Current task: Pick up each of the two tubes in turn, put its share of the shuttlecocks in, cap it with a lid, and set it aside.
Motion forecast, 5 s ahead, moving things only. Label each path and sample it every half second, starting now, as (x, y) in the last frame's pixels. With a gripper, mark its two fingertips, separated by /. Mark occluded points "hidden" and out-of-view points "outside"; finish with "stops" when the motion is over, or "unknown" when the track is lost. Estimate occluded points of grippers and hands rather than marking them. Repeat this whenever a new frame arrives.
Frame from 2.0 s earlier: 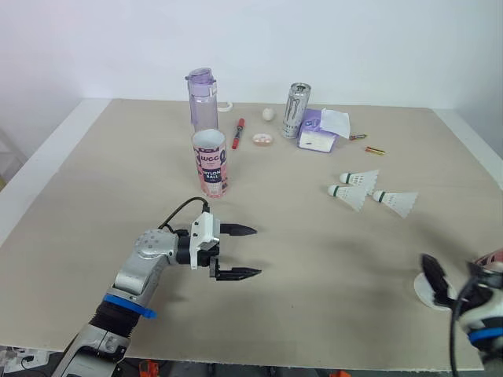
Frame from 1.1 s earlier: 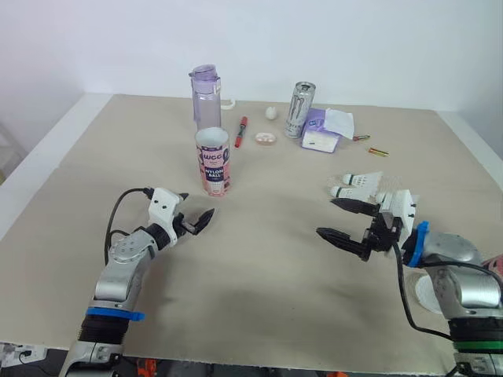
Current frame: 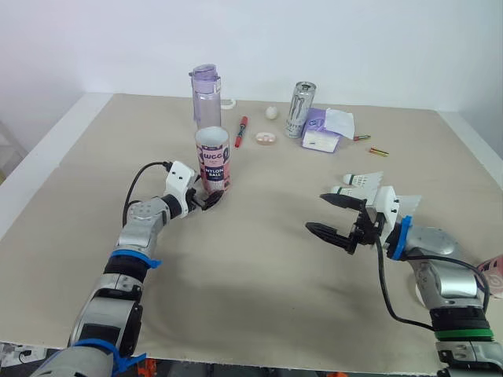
pink shuttlecock tube: (213, 161) (217, 160) (222, 159) (226, 158) (230, 164) (241, 187) (255, 216) (260, 218) stops
left gripper: (201, 175)/(223, 190) (207, 173)/(232, 187) (212, 173)/(238, 185) (215, 170)/(240, 182) (221, 175)/(240, 190) (231, 194)/(240, 214) (242, 218)/(240, 243) stops
right gripper: (305, 225)/(319, 196) (303, 224)/(317, 195) (302, 225)/(316, 196) (303, 229)/(317, 200) (304, 231)/(319, 201) (303, 246)/(317, 212) (302, 262)/(315, 225) (334, 224)/(361, 207) (349, 207)/(377, 197) (339, 205)/(365, 198) (338, 199)/(355, 197)

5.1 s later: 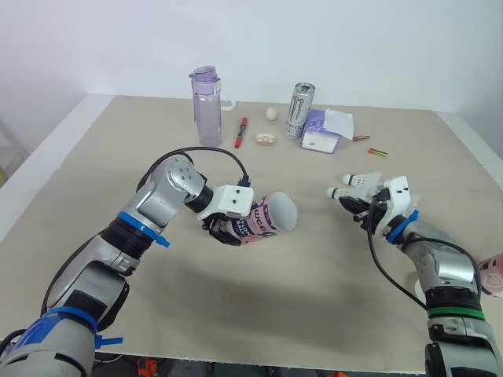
white shuttlecock: (347, 196) (327, 197) (301, 204) (274, 210) stops
white shuttlecock: (398, 204) hidden hidden hidden (398, 204) (398, 204) (398, 204) (400, 203) (407, 195) (376, 195) (319, 200)
right gripper: (339, 198)/(354, 196) (321, 212)/(338, 204) (308, 221)/(318, 196) (296, 229)/(297, 187) (396, 202)/(425, 190) (406, 200)/(434, 197) (389, 206)/(413, 202) (383, 202)/(399, 201) (394, 198)/(407, 198) (368, 203)/(381, 201) (317, 215)/(332, 208)

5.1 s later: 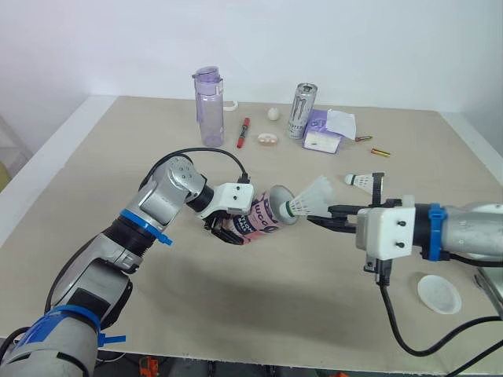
white shuttlecock: (308, 201) (276, 209) (275, 209) (275, 209) (273, 209) (273, 209) (273, 209) (276, 208) hidden hidden hidden
white shuttlecock: (365, 182) (365, 182) (365, 182) (365, 182) (365, 182) (362, 183) (369, 173) (333, 171) (295, 192) (279, 205) (280, 206)
right gripper: (307, 218)/(322, 209) (296, 225)/(302, 179) (380, 186)/(410, 175) (367, 185)/(391, 181) (347, 185)/(370, 181) (349, 187)/(358, 185) (358, 177)/(367, 177) (327, 186)/(342, 179) (310, 194)/(325, 169) (311, 190)/(321, 150) (280, 203)/(281, 191)

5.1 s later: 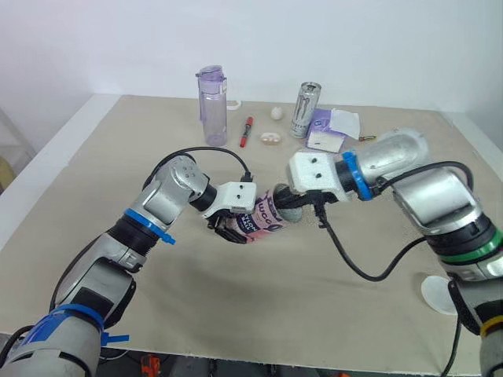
pink shuttlecock tube: (266, 213) (263, 213) (259, 214) (263, 211) (273, 214) (280, 226) (280, 232) stops
white shuttlecock: (280, 207) hidden hidden (277, 200) (279, 203) (282, 213) (283, 220) stops
white plastic lid: (438, 294) hidden hidden (438, 294) (438, 294) (438, 294) (438, 294) (438, 294) (439, 293) (431, 292) (387, 253)
left gripper: (251, 216)/(248, 242) (248, 216)/(244, 241) (244, 215)/(241, 240) (248, 214)/(246, 239) (270, 220)/(272, 246) (283, 230)/(287, 258) (283, 236)/(285, 265) stops
right gripper: (273, 206)/(273, 200) (266, 207)/(266, 201) (259, 208)/(259, 203) (306, 184)/(306, 179) (332, 180)/(332, 176) (335, 195)/(337, 191) (374, 234)/(381, 219) (431, 283)/(442, 252) (436, 290)/(439, 269) (425, 280)/(426, 272) (380, 235)/(381, 229)

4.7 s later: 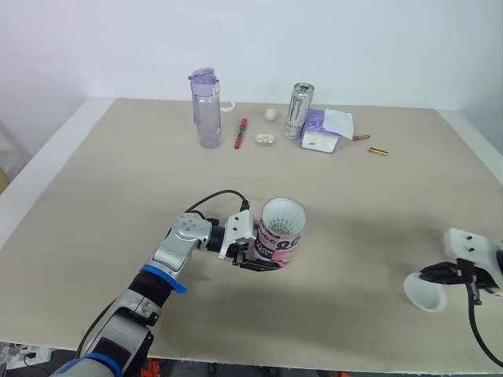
white plastic lid: (425, 291) (362, 228) (298, 212) (291, 210) (288, 210) stops
right gripper: (419, 276)/(420, 272) (354, 207)/(354, 200) (287, 194)/(285, 188) (277, 197)/(275, 192) (275, 197)/(273, 193) (274, 198)/(272, 193) (278, 199)/(271, 183) (288, 195)/(285, 184) (295, 213)/(293, 207) (296, 222)/(293, 216) (290, 219)/(289, 213)

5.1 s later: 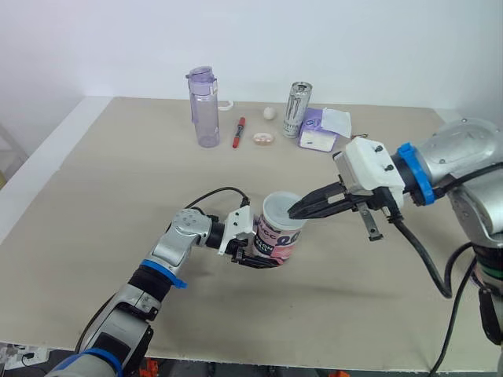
white plastic lid: (284, 210) (284, 210) (284, 210) (284, 210) (284, 211) (293, 214) (295, 216) (291, 213) (290, 211) (292, 214) (283, 215)
right gripper: (289, 218)/(288, 212) (282, 217)/(281, 211) (276, 212)/(275, 207) (270, 208)/(269, 203) (267, 210)/(266, 204) (289, 218)/(288, 214) (296, 229)/(293, 223) (290, 227)/(288, 221) (288, 221)/(285, 217) (288, 212)/(285, 207) (278, 216)/(276, 211)

